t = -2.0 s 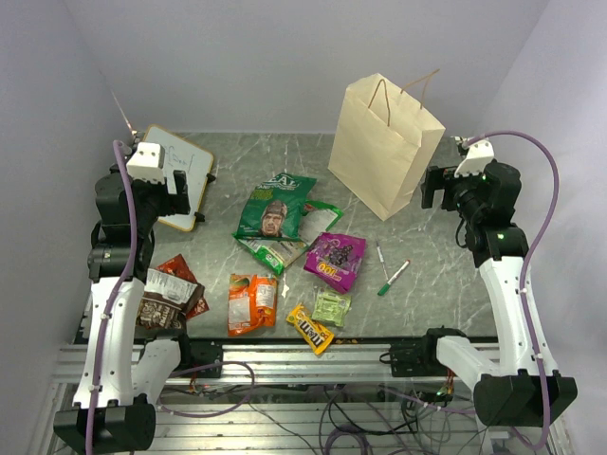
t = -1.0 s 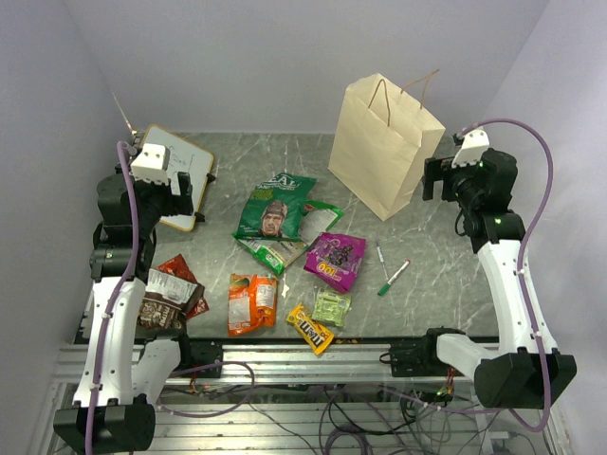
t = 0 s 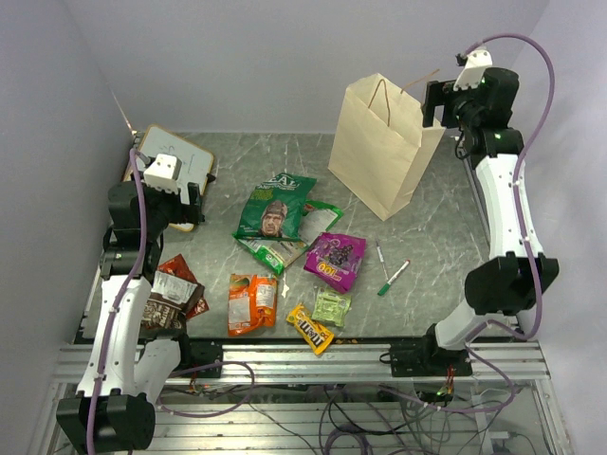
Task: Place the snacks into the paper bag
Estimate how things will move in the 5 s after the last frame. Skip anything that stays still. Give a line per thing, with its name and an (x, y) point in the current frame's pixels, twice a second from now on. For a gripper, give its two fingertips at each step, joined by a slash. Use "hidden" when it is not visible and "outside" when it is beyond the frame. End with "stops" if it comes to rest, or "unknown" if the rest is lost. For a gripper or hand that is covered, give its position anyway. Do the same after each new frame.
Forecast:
beige paper bag: (384, 147) (384, 147) (384, 147) (387, 149) (395, 153) (402, 158) (410, 163) (391, 159) (384, 161) stops
dark green crisp packet: (275, 208) (275, 208) (275, 208) (275, 208) (275, 208) (275, 208) (275, 208) (275, 208) (275, 208) (275, 208) (261, 200)
robot's left gripper: (168, 189)/(201, 196) (174, 192)/(206, 201) (174, 192)/(206, 201) (175, 192)/(206, 202) (173, 190)/(205, 201) (175, 196)/(206, 208) (192, 202)/(220, 216) (219, 207)/(241, 228) (257, 225)/(268, 253) (263, 215)/(275, 239) (267, 217)/(272, 225)
robot's right gripper: (424, 108)/(460, 102) (417, 107)/(441, 103) (408, 113)/(423, 109) (412, 108)/(414, 108) (429, 104)/(430, 104) (442, 129)/(443, 129) (433, 137)/(434, 137) (411, 130)/(412, 129) (406, 128)/(407, 127) stops

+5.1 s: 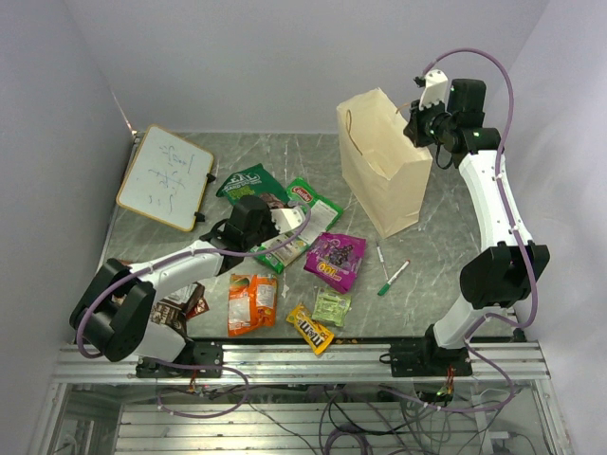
dark green crisp packet: (258, 198) (258, 197) (259, 195) (260, 194) (260, 192) (261, 190) (262, 188) (263, 186) (268, 174) (261, 148) (268, 115)
robot's left gripper: (269, 218)/(270, 220) (271, 214)/(277, 226) (273, 220)/(279, 232) (275, 219)/(275, 220) (278, 215)/(278, 215) (276, 206)/(285, 225) (277, 210)/(279, 214) (278, 208)/(278, 208) (267, 174)/(267, 174) (251, 140)/(251, 140) (259, 92)/(259, 92)
robot's right gripper: (405, 131)/(406, 130) (402, 134)/(403, 134) (401, 135)/(402, 134) (400, 137)/(401, 137) (400, 139)/(401, 138) (400, 140)/(401, 140) (400, 140)/(401, 140) (400, 140)/(401, 140) (398, 125)/(399, 124) (386, 131)/(387, 130) (385, 132)/(386, 131)

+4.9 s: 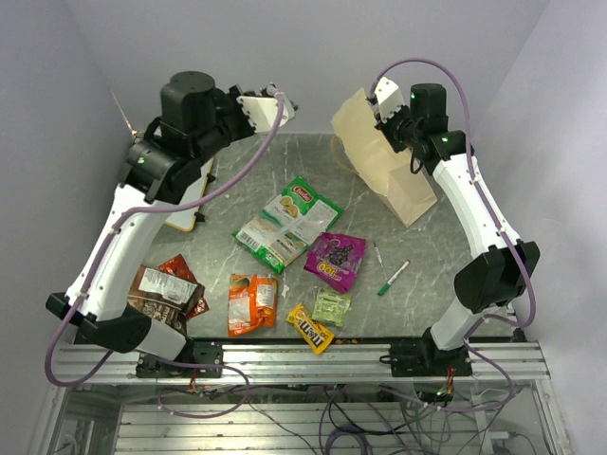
beige paper bag: (385, 159) (379, 163) (379, 167) (375, 171) (374, 173) (377, 173) (376, 173) (374, 174) (387, 169) (392, 165) (392, 164)
dark green crisp packet: (254, 112) (328, 127) (349, 148) (355, 160) (357, 175) (353, 187) (353, 189) (363, 186) (365, 180) (364, 167) (363, 167)
robot's left gripper: (245, 101)/(245, 101) (301, 103)/(301, 103) (335, 122)/(335, 122) (351, 131)/(351, 131) (357, 150)/(357, 150) (359, 174)/(359, 174) (358, 179)/(358, 179) (365, 166)/(360, 175) (349, 137)/(347, 154) (270, 171)/(279, 188) (286, 183)/(300, 196)
robot's right gripper: (386, 133)/(387, 132) (381, 134)/(382, 133) (378, 142)/(379, 141) (377, 146)/(378, 145) (377, 149)/(378, 149) (390, 146)/(391, 145) (392, 146)/(393, 145) (391, 147)/(391, 146) (400, 143)/(401, 143) (412, 141)/(413, 140) (412, 137)/(413, 136)

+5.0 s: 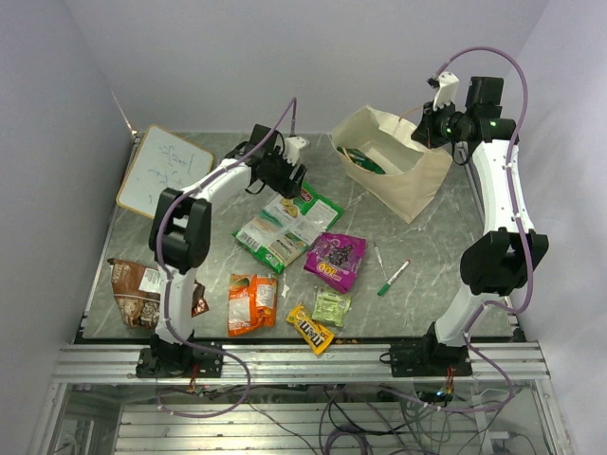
beige paper bag: (392, 164) (389, 163) (389, 164) (388, 164) (388, 164) (379, 163) (365, 161) (352, 160) (328, 166) (329, 165) (336, 163)
dark green crisp packet: (363, 167) (363, 168) (363, 167) (363, 167) (363, 168) (362, 177) (351, 179) (340, 180) (319, 186) (319, 184) (323, 179)
green and white Chuba chip packet: (288, 225) (288, 225) (288, 225) (289, 225) (288, 216) (276, 190) (258, 159) (245, 134) (261, 103) (347, 126) (349, 142)
robot's left gripper: (287, 183)/(301, 195) (293, 175)/(308, 185) (295, 182)/(307, 190) (300, 186)/(305, 189) (299, 175)/(299, 175) (280, 143)/(280, 143) (259, 122)/(259, 122) (231, 69)/(231, 69) (290, 49)/(290, 49) (347, 72)/(347, 72) (348, 92)/(348, 92)
robot's right gripper: (412, 136)/(413, 136) (411, 136)/(412, 136) (409, 138)/(410, 138) (408, 139)/(409, 139) (408, 139)/(409, 138) (397, 136)/(398, 136) (392, 132)/(392, 131) (358, 134)/(359, 133) (342, 135)/(343, 134) (345, 133)/(345, 132) (354, 130)/(355, 130)

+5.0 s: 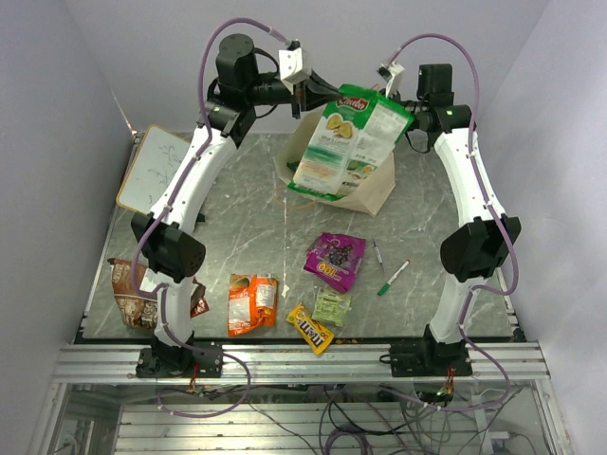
dark green crisp packet: (323, 178) (325, 178) (328, 182) (330, 183) (325, 179) (320, 176) (311, 167) (305, 163) (309, 162) (324, 160) (322, 161)
green and white Chuba chip packet: (349, 143) (343, 149) (346, 145) (343, 150) (322, 131) (307, 117) (302, 106) (301, 106) (302, 124) (310, 128) (307, 130)
robot's left gripper: (345, 98)/(345, 98) (343, 107)/(343, 107) (347, 110)/(347, 110) (349, 99)/(349, 99) (325, 71)/(325, 71) (313, 72)/(313, 72) (294, 47)/(294, 47) (299, 51)/(299, 51) (306, 85)/(306, 85) (293, 101)/(302, 100) (291, 131)/(313, 133)
robot's right gripper: (355, 130)/(355, 130) (357, 132)/(358, 132) (356, 132)/(357, 131) (355, 133)/(356, 133) (357, 131)/(358, 131) (348, 127)/(349, 127) (345, 120)/(346, 120) (337, 121)/(338, 121) (340, 121)/(340, 121) (348, 120)/(348, 121) (348, 120)/(349, 120)

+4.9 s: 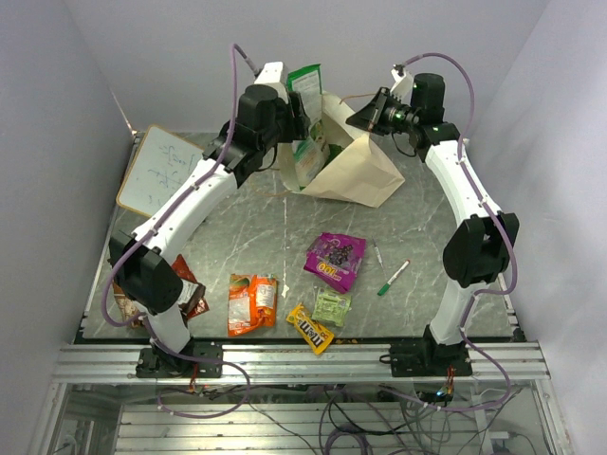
beige paper bag: (340, 157) (341, 157) (337, 161) (341, 165) (343, 169) (343, 169) (331, 156) (314, 156) (317, 158) (336, 154) (296, 156)
dark green crisp packet: (322, 161) (324, 161) (321, 166) (325, 171) (328, 173) (328, 173) (315, 158) (297, 158) (300, 159) (319, 153) (278, 156)
green and white Chuba chip packet: (307, 129) (307, 131) (301, 138) (296, 152) (293, 162) (293, 162) (296, 126) (289, 115) (290, 115) (313, 114) (290, 104)
robot's left gripper: (290, 121)/(310, 121) (284, 122)/(314, 131) (260, 100)/(290, 116) (260, 105)/(289, 121) (258, 111)/(283, 124) (279, 131)/(279, 131) (294, 104)/(294, 104) (293, 75)/(293, 75) (295, 77)/(295, 77) (324, 84)/(324, 84) (300, 64)/(300, 64)
robot's right gripper: (348, 120)/(348, 120) (348, 120)/(349, 120) (346, 122)/(347, 122) (342, 132)/(343, 132) (340, 137)/(341, 137) (340, 138)/(341, 137) (339, 119)/(340, 120) (331, 119)/(332, 119) (333, 125)/(333, 126) (351, 117)/(352, 118) (316, 116)/(316, 117)

